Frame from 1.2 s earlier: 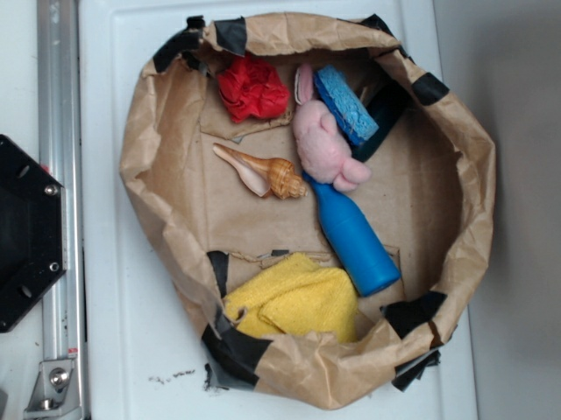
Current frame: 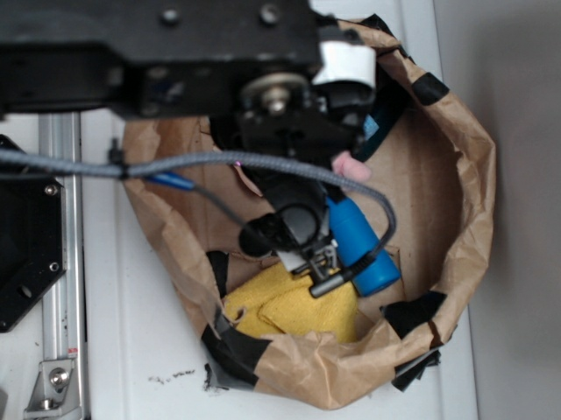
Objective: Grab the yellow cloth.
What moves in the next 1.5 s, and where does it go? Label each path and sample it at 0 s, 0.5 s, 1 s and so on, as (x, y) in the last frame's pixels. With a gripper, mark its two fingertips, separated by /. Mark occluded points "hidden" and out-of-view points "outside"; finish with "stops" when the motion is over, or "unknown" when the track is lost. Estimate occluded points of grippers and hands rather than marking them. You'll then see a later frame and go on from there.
yellow cloth: (296, 303) (299, 307) (302, 312) (316, 284)
black robot gripper: (309, 249)/(267, 166) (304, 290)/(280, 222) (300, 331)/(294, 278) (297, 292)/(296, 267)

